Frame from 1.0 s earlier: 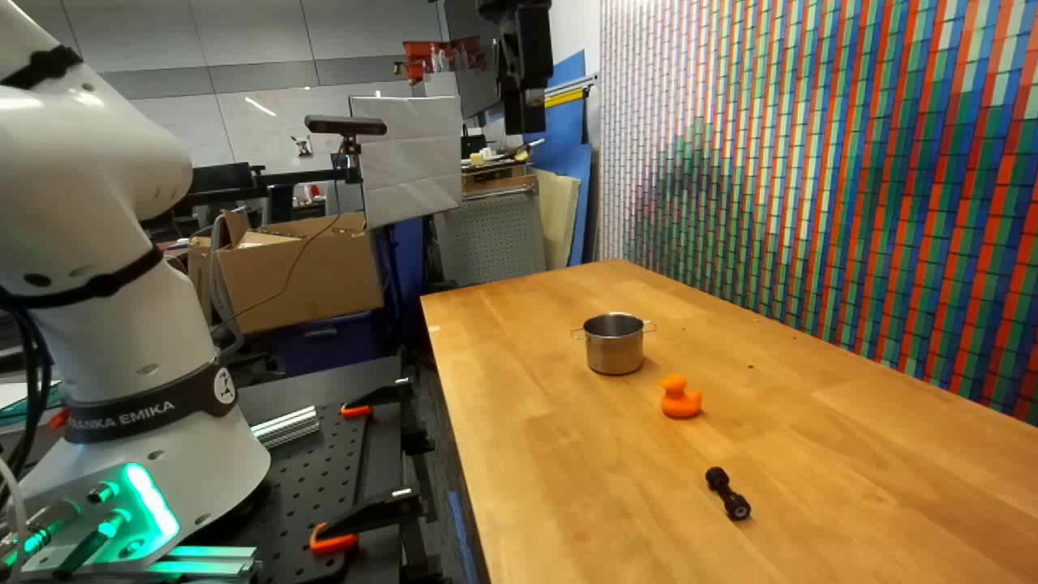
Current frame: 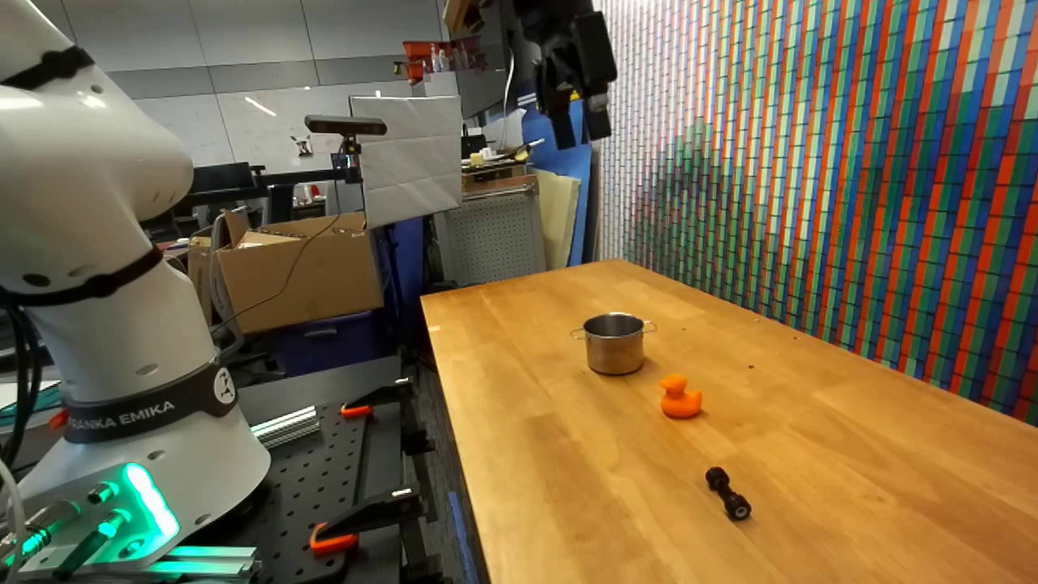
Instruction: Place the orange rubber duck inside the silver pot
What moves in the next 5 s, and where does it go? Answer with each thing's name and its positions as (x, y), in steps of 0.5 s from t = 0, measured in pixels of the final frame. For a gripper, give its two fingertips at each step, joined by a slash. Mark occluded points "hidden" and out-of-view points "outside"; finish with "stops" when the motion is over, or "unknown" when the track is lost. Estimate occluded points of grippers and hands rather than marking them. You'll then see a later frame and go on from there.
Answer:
orange rubber duck: (680, 397) (680, 397) (680, 397) (680, 397) (680, 398) (681, 399) (681, 394) (679, 333) (651, 279) (619, 309) hidden
gripper: (604, 138)/(571, 149) (686, 257)/(647, 254) (689, 350)/(660, 331) (695, 391)/(673, 364) (679, 397)/(665, 368) (692, 422)/(682, 397) (691, 417)/(687, 401) (699, 347)/(695, 332) (659, 286)/(655, 274) (619, 293)/(615, 281) (632, 295)/(622, 270)

